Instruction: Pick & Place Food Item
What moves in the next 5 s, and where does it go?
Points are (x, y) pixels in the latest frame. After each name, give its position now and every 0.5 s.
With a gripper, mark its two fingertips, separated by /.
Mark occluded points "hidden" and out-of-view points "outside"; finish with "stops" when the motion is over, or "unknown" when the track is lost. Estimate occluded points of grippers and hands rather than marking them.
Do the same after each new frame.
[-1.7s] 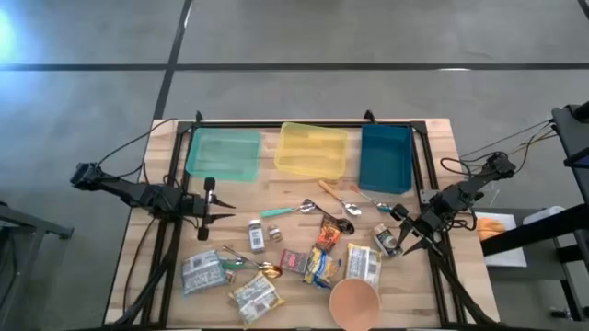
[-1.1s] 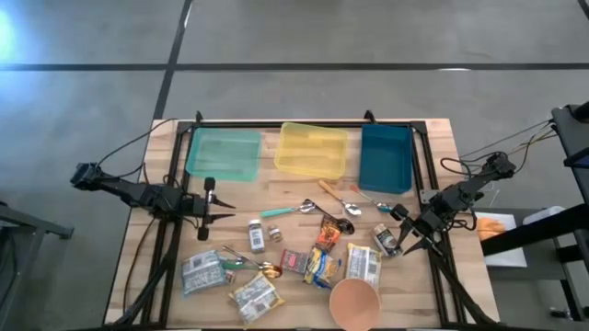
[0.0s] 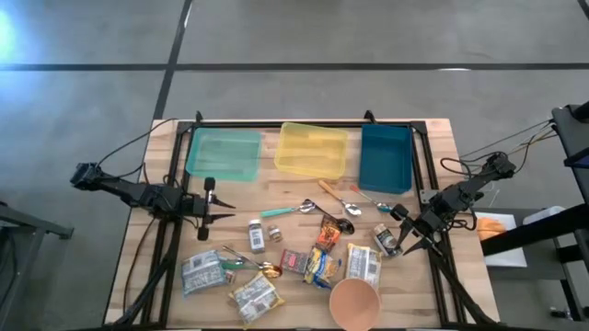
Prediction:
robot's left gripper: (236, 209)/(235, 215) (236, 209)/(235, 215) (229, 197)/(227, 203) (232, 193)/(231, 199) (236, 165)/(238, 171) (247, 168)/(249, 174) (263, 178)/(265, 183) (274, 188)/(276, 194) (283, 199)/(284, 204) (284, 207)/(285, 217) (289, 203)/(291, 214)
robot's right gripper: (403, 256)/(396, 250) (403, 256)/(397, 250) (418, 248)/(411, 241) (419, 247)/(414, 239) (391, 217)/(388, 209) (389, 215)/(386, 207) (375, 225)/(373, 218) (362, 231)/(360, 223) (354, 232)/(354, 225) (353, 229)/(352, 222) (346, 226)/(347, 219)

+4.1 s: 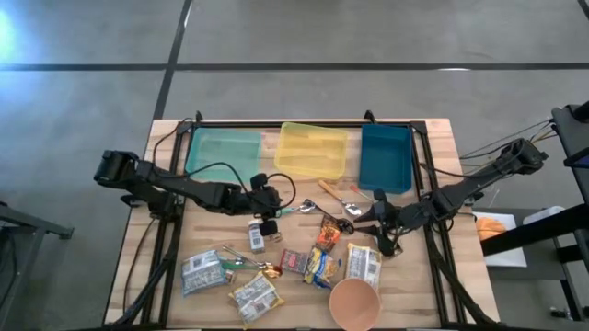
teal-handled metal spoon: (289, 210) (289, 210) (289, 210) (289, 210) (289, 210) (279, 201) (255, 178) (230, 155) (225, 155) (225, 161) (225, 166)
robot's left gripper: (283, 201)/(284, 207) (285, 207)/(286, 219) (290, 201)/(292, 213) (289, 204)/(291, 216) (291, 211)/(291, 212) (290, 204)/(290, 205) (262, 171)/(262, 172) (234, 158)/(235, 159) (234, 154)/(235, 155) (233, 163)/(233, 165) (230, 169)/(230, 171)

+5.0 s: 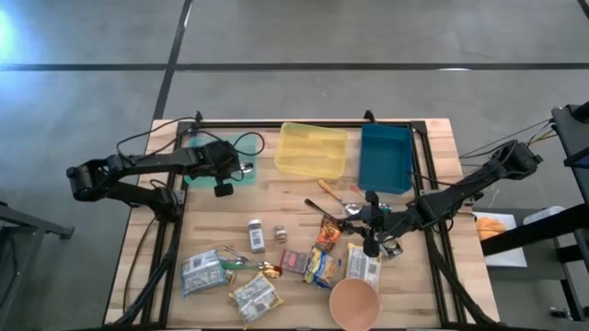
teal-handled metal spoon: (225, 166) (227, 169) (228, 172) (230, 174) (229, 173) (229, 172) (229, 173) (233, 180) stops
robot's left gripper: (230, 169)/(230, 171) (235, 177)/(236, 179) (236, 180)/(236, 181) (235, 180)/(235, 181) (234, 178)/(235, 180) (235, 175)/(236, 178) (234, 174)/(237, 179) (233, 170)/(238, 179) (234, 161)/(239, 169) (248, 160)/(248, 160) (264, 166)/(265, 166)
robot's right gripper: (343, 228)/(344, 221) (343, 228)/(344, 221) (343, 228)/(344, 221) (343, 228)/(343, 221) (343, 228)/(343, 221) (343, 228)/(343, 221) (343, 228)/(343, 221) (343, 228)/(343, 221) (343, 229)/(343, 222) (341, 220)/(343, 213) (360, 204)/(364, 200)

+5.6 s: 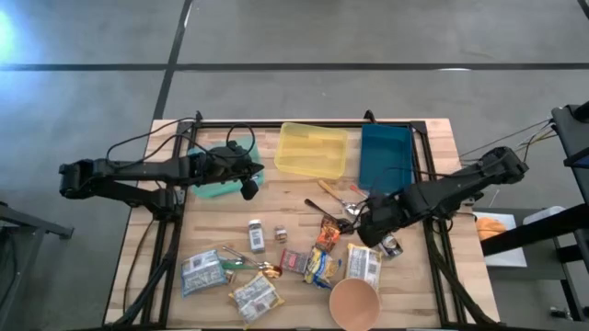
spice jar with dark label: (387, 241) (387, 241) (387, 241) (387, 241) hidden hidden (375, 234) (357, 211) (343, 195) (331, 188) (318, 182)
robot's left gripper: (264, 167)/(264, 167) (263, 168)/(263, 169) (264, 168)/(264, 168) (264, 168)/(264, 168) (264, 167)/(264, 168) (265, 167)/(265, 167) (269, 165)/(269, 165) (275, 171)/(275, 172) (276, 168)/(278, 170) (278, 163)/(283, 168) (291, 173)/(297, 178)
robot's right gripper: (378, 232)/(384, 228) (397, 236)/(409, 228) (381, 244)/(399, 232) (379, 245)/(396, 233) (378, 246)/(395, 235) (378, 246)/(390, 238) (369, 237)/(379, 226) (350, 214)/(358, 199) (337, 199)/(344, 183) (323, 194)/(328, 177) (307, 188)/(310, 171)

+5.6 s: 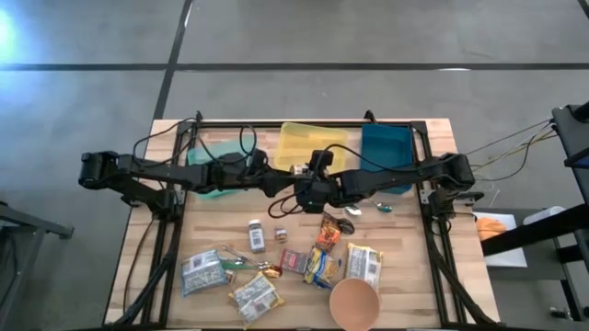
spice jar with dark label: (304, 176) (304, 177) (302, 177) (300, 177) (300, 177) (300, 177) (298, 172) (295, 165) (282, 147) stops
robot's left gripper: (291, 174)/(298, 181) (291, 176)/(297, 183) (291, 175)/(297, 181) (291, 173)/(297, 180) (290, 173)/(297, 180) (291, 176)/(296, 182) (290, 175)/(295, 181) (287, 164)/(294, 172) (271, 137)/(281, 146) (280, 138)/(289, 148) (285, 136)/(294, 146)
robot's right gripper: (303, 182)/(306, 166) (305, 183)/(308, 167) (301, 186)/(305, 170) (297, 188)/(301, 171) (296, 188)/(299, 171) (295, 187)/(299, 170) (295, 189)/(301, 166) (316, 188)/(325, 167) (331, 196)/(343, 176) (349, 197)/(365, 181) (348, 196)/(364, 181)

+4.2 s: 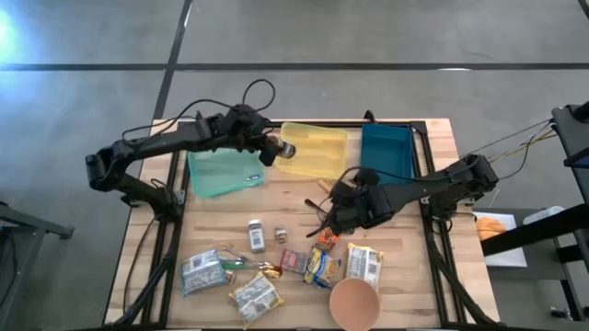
robot's left gripper: (272, 140)/(281, 148) (285, 139)/(294, 149) (281, 138)/(290, 147) (273, 146)/(282, 156) (273, 147)/(281, 158) (273, 150)/(281, 161) (272, 147)/(283, 162) (273, 137)/(284, 150) (269, 149)/(277, 162) (266, 160)/(271, 174) (266, 164)/(270, 178)
robot's right gripper: (337, 200)/(350, 182) (353, 194)/(370, 179) (346, 198)/(361, 183) (345, 200)/(359, 186) (345, 200)/(359, 186) (345, 200)/(359, 186) (344, 201)/(359, 187) (345, 205)/(359, 191) (357, 208)/(370, 193) (369, 210)/(382, 195) (373, 206)/(387, 194)

